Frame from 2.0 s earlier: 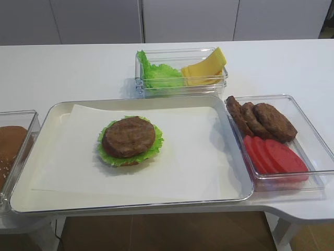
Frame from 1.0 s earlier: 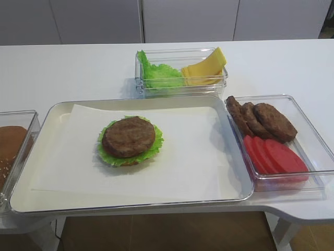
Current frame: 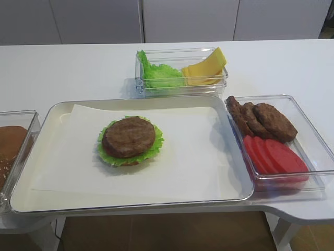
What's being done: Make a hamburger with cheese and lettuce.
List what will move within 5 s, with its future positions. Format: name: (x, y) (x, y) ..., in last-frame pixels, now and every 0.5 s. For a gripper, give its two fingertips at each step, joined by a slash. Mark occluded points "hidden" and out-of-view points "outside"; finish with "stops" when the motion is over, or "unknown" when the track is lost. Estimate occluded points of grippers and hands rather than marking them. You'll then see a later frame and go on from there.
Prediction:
robot's right gripper: outside outside (275, 41)/(295, 45) (232, 40)/(247, 44) (217, 44)/(230, 49) (217, 46)/(227, 50) (215, 53)/(224, 56) (217, 51)/(221, 53) stops

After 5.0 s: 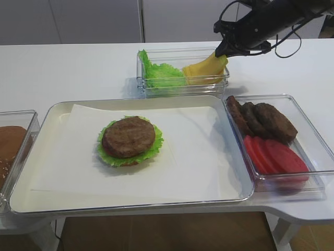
yellow cheese slice: (209, 67) (209, 67) (208, 67) (208, 67) (208, 67) (209, 66) (209, 66) (214, 61) (219, 44) (224, 26) (206, 29)
robot's right gripper: (217, 54)/(220, 55) (214, 55)/(221, 57) (216, 54)/(221, 55) (218, 55)/(219, 55) (217, 55)/(221, 57) (219, 52)/(221, 53) (220, 53)/(220, 53) (221, 44)/(221, 44) (222, 32)/(222, 32) (226, 1)/(227, 2) outside

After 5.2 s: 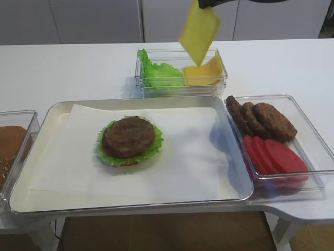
yellow cheese slice: (199, 30) (148, 65) (136, 89) (123, 113) (115, 131) (117, 133) (123, 131) (125, 131) (125, 135) stops
robot's right gripper: (201, 2)/(201, 2) (142, 36)/(143, 36) (100, 61)/(101, 61) (97, 95)/(97, 95) (101, 110)/(101, 110) (109, 108)/(109, 108) (117, 102)/(117, 102) (121, 102)/(121, 102) (125, 107)/(125, 107) (129, 110)/(130, 110) (129, 112)/(129, 112)

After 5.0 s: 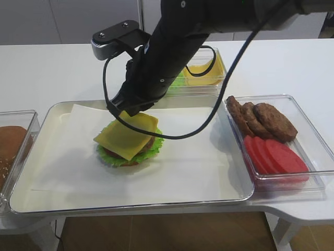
robot's right gripper: (129, 112)/(129, 112) (128, 114)/(136, 106) (152, 97)/(171, 84) (251, 56)/(274, 51) (309, 66)/outside outside outside outside stops

